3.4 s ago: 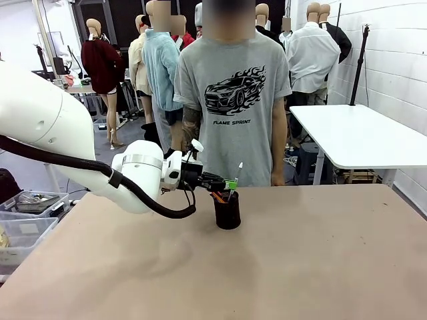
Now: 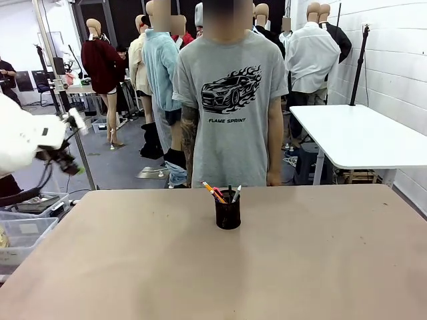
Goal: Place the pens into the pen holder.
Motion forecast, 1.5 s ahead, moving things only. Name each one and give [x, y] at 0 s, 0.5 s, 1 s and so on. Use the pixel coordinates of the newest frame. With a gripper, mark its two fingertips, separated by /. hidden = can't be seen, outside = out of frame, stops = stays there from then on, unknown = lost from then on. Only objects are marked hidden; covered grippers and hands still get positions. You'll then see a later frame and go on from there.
robot's left gripper: [82, 169]/[74, 157] [54, 177]/[42, 168] [58, 179]/[37, 174] [67, 180]/[42, 176]

